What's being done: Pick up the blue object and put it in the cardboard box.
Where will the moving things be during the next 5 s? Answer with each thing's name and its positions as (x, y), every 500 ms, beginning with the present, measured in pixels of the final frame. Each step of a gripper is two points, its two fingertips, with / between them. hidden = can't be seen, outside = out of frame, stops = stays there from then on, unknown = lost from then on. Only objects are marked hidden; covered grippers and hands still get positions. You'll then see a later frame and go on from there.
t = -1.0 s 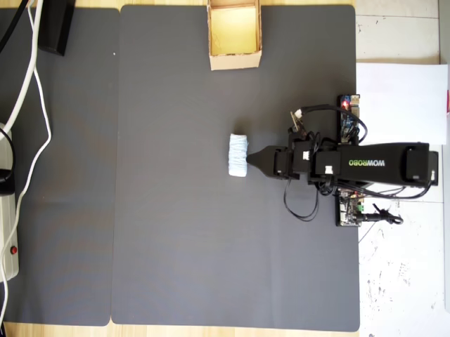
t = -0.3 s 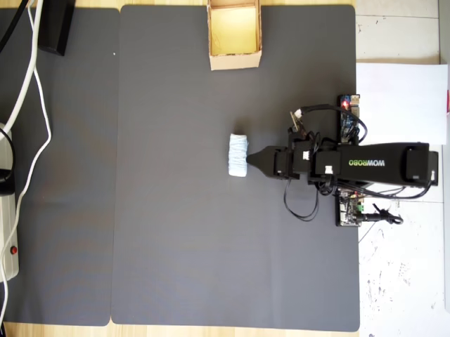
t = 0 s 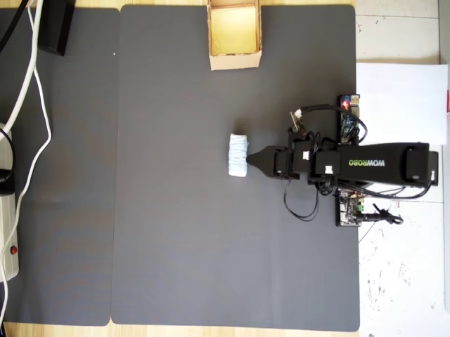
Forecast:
light blue spool of twine: (238, 155) (238, 155) (238, 155) (238, 155) (238, 155) (238, 155) (238, 155) (233, 154) (232, 156) (237, 147) (235, 114)
black robot gripper: (247, 159)/(250, 159) (247, 159)/(250, 159) (247, 159)/(250, 159) (246, 154)/(248, 154) (239, 149)/(249, 151) (233, 151)/(257, 153) (226, 154)/(252, 155) (219, 157)/(243, 157) (221, 159)/(239, 159) (228, 151)/(242, 153) (226, 115)/(239, 121)

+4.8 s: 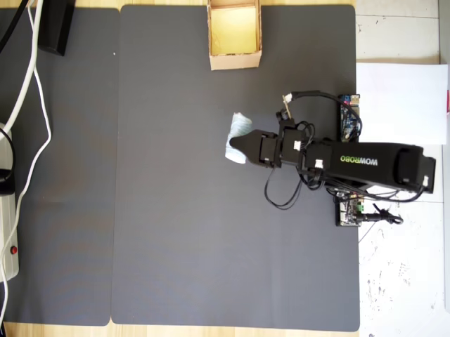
light blue spool of twine: (239, 138) (230, 79) (234, 47) (237, 21) (233, 19) (228, 17) stops
black robot gripper: (230, 142)/(243, 145) (221, 75)/(233, 86) (226, 39)/(238, 53) (230, 19)/(241, 36) (230, 67)/(238, 77) (229, 114)/(235, 118) (233, 146)/(237, 147) (244, 156)/(247, 156) (246, 159)/(249, 159) stops

